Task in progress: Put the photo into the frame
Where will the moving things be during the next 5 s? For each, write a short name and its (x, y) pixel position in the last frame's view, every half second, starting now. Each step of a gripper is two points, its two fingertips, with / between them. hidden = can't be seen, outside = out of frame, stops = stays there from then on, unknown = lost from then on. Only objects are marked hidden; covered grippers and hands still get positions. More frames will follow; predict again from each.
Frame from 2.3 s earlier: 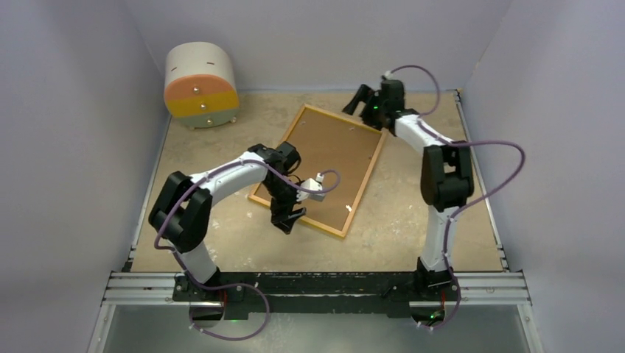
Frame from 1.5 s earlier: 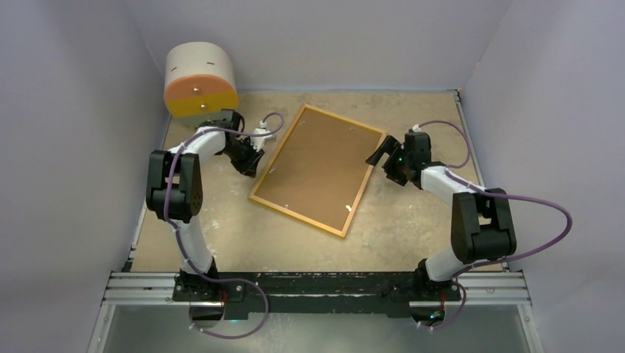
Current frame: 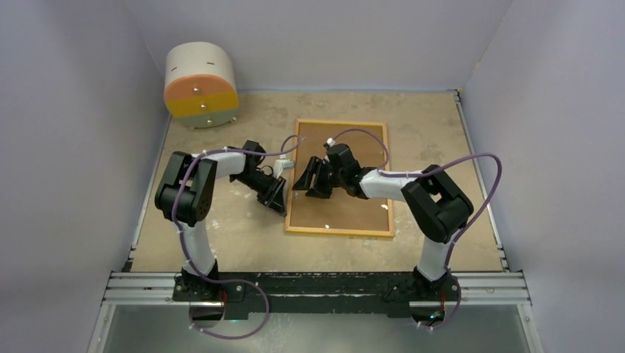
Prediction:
yellow wooden picture frame: (340, 176) (340, 176) (340, 176) (340, 176) (340, 176) (340, 176) (341, 177) (341, 177) (345, 182) (353, 191) (355, 195)
robot's left gripper: (285, 212)/(287, 213) (286, 212)/(287, 213) (286, 212)/(287, 213) (286, 213)/(287, 213) (279, 199)/(280, 200) (282, 205)/(283, 207) (284, 202)/(285, 205) (289, 151)/(295, 154) (296, 154)/(297, 154) (302, 172)/(303, 173) (302, 173)/(302, 173)
robot's right gripper: (294, 187)/(306, 193) (289, 194)/(298, 198) (287, 191)/(295, 196) (286, 191)/(295, 195) (307, 163)/(323, 174) (378, 129)/(396, 144) (374, 131)/(392, 146) (339, 115)/(356, 127) (319, 131)/(333, 143) (307, 136)/(320, 147) (305, 146)/(317, 154)

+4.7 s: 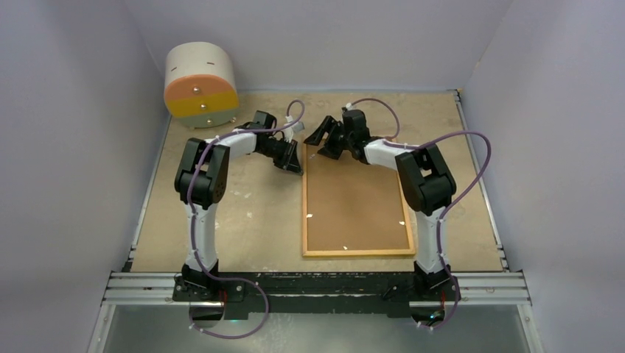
robot's right gripper: (306, 142)/(318, 151) (305, 148)/(316, 156) (302, 147)/(313, 155) (300, 146)/(311, 154) (298, 146)/(308, 154) (304, 138)/(314, 145) (305, 143)/(315, 148) (305, 146)/(314, 150) (300, 151)/(308, 154) stops

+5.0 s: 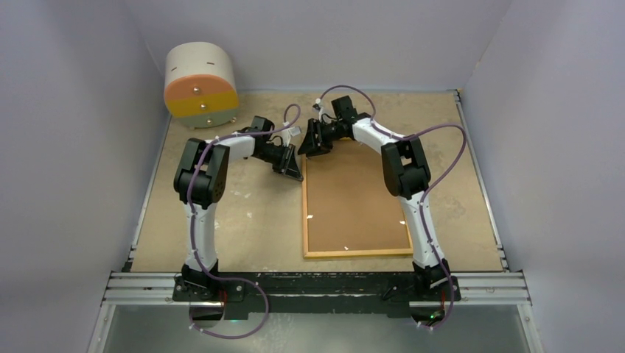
yellow wooden picture frame: (355, 195) (355, 195) (355, 195) (340, 187) (323, 174) (319, 170) (319, 170) (325, 171) (341, 177) (351, 181) (351, 181)
robot's left gripper: (302, 178)/(303, 178) (294, 177)/(296, 178) (293, 199)/(295, 203) (299, 208)/(301, 212) (301, 212)/(303, 225) (258, 162)/(264, 172) (249, 159)/(254, 162) (255, 162)/(257, 163) (279, 190)/(281, 192) (281, 179)/(286, 183) (285, 183)/(287, 183)
robot's right gripper: (298, 155)/(306, 157) (311, 134)/(325, 141) (387, 132)/(403, 148) (349, 122)/(365, 135) (283, 134)/(301, 138) (356, 109)/(375, 119) (365, 147)/(385, 158) (363, 145)/(381, 156) (360, 142)/(377, 153) (326, 151)/(342, 158) (300, 155)/(313, 160)

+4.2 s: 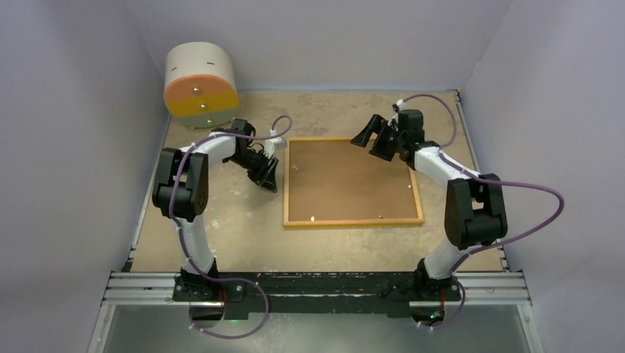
robot's left gripper: (273, 186)/(277, 190) (284, 182)/(287, 183) stops
robot's right gripper: (352, 142)/(368, 151) (310, 156)/(324, 161) (293, 155)/(306, 160) (288, 160)/(298, 164) (285, 163)/(296, 166) (282, 165)/(293, 169) (281, 165)/(292, 169) (286, 166)/(297, 170) (287, 166)/(296, 169) stops

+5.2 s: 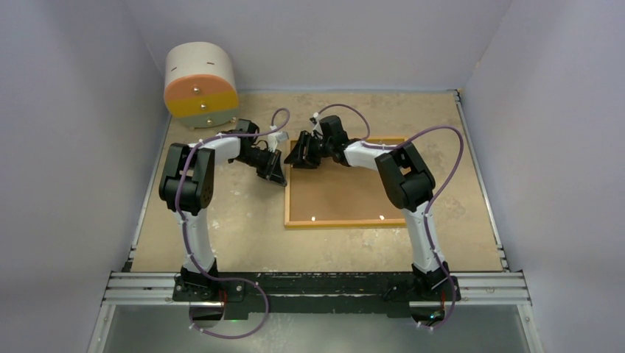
yellow wooden picture frame: (351, 181) (351, 181) (351, 181) (346, 187) (336, 196) (312, 186) (329, 208) stops
robot's left gripper: (286, 183)/(286, 183) (275, 181)/(278, 182) (279, 194)/(281, 197) (283, 199)/(284, 202) (258, 189)/(260, 190) (264, 147)/(266, 149) (291, 151)/(292, 152) (263, 112)/(277, 122) (207, 107)/(230, 120) (216, 154)/(237, 164) (218, 164)/(238, 175)
robot's right gripper: (285, 162)/(293, 166) (327, 127)/(340, 140) (401, 135)/(418, 152) (391, 138)/(407, 154) (364, 155)/(385, 166) (356, 182)/(382, 178) (345, 187)/(370, 184) (314, 159)/(340, 153) (275, 231)/(290, 215) (282, 229)/(289, 221) (282, 232)/(289, 224)

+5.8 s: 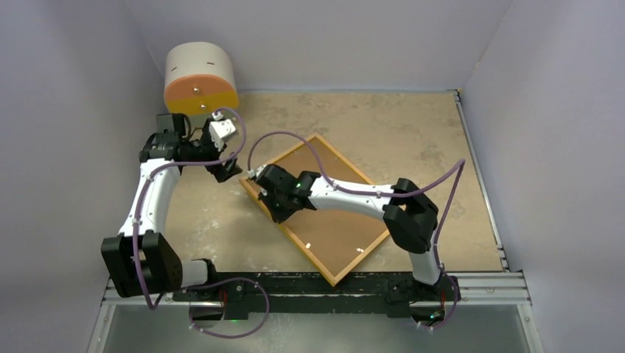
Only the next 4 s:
yellow wooden picture frame: (325, 205) (316, 192) (305, 186) (304, 182) (304, 177) (304, 176) (305, 165) (308, 147) (320, 155)
robot's left gripper: (227, 145)/(242, 169) (243, 141)/(244, 173) (258, 154)/(250, 176) (257, 157)/(255, 163) (257, 151)/(255, 158) (257, 152)/(255, 158) (261, 130)/(256, 159) (247, 78)/(261, 112) (239, 98)/(256, 123)
robot's right gripper: (277, 217)/(279, 215) (270, 184)/(273, 183) (263, 180)/(265, 180) (262, 176)/(278, 169) (286, 193)/(305, 167) (296, 200)/(311, 176) (302, 176)/(307, 170) (305, 132)/(311, 130) (349, 141)/(353, 142)

